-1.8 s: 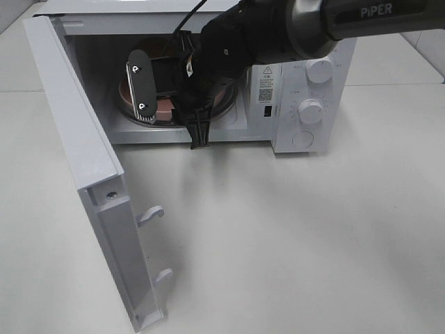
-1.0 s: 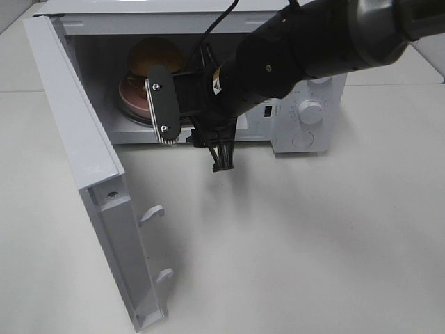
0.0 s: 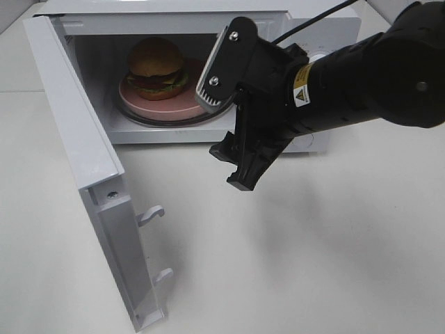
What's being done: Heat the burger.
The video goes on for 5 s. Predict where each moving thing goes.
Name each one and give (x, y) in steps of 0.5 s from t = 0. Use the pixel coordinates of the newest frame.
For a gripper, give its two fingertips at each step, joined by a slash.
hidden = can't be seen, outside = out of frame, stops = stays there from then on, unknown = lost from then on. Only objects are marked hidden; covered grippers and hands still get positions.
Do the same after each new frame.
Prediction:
right gripper: (211, 150)/(254, 83) (274, 166)/(328, 88) (325, 178)/(387, 92) outside outside outside outside outside outside outside outside

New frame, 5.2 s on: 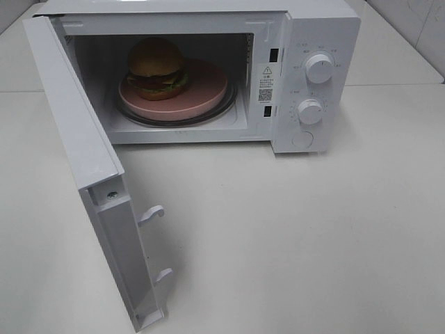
white microwave door: (90, 159) (90, 159) (90, 159) (90, 159) (90, 159) (90, 159) (101, 153) (148, 124) (165, 90) stops
left gripper: outside outside outside outside outside outside (40, 84)/(42, 114) (85, 99)/(85, 129) (122, 98)/(121, 128) (161, 87)/(164, 114) (200, 79)/(207, 104)

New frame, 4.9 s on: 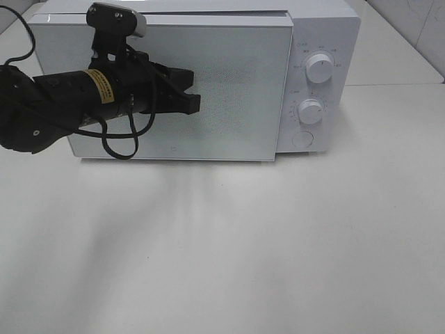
left gripper: (193, 78)/(199, 103) (229, 80)/(237, 106) (255, 73)/(268, 96) (253, 76)/(275, 103) (185, 94)/(240, 139) (117, 111)/(206, 175) (54, 137)/(148, 185) outside outside outside outside

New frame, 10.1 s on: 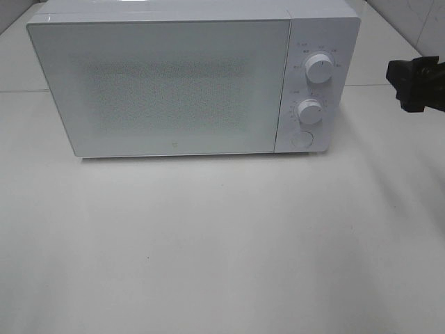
right gripper: (390, 68)/(435, 61) (362, 83)/(417, 84) (321, 100)/(381, 102) (291, 106)/(349, 106) (280, 107)/(337, 107) (276, 108)/(333, 108) (296, 107)/(323, 109) (300, 102)/(321, 115) (309, 99)/(310, 122) (311, 98)/(308, 124) (295, 93)/(287, 133)

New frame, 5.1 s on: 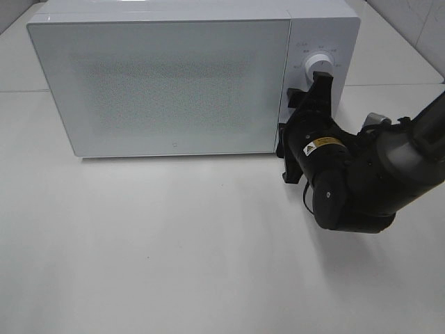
right gripper: (291, 92)/(282, 136) (289, 70)/(289, 126) (281, 66)/(298, 92) (284, 123)/(302, 100) (305, 174)/(313, 148) outside outside outside outside outside outside

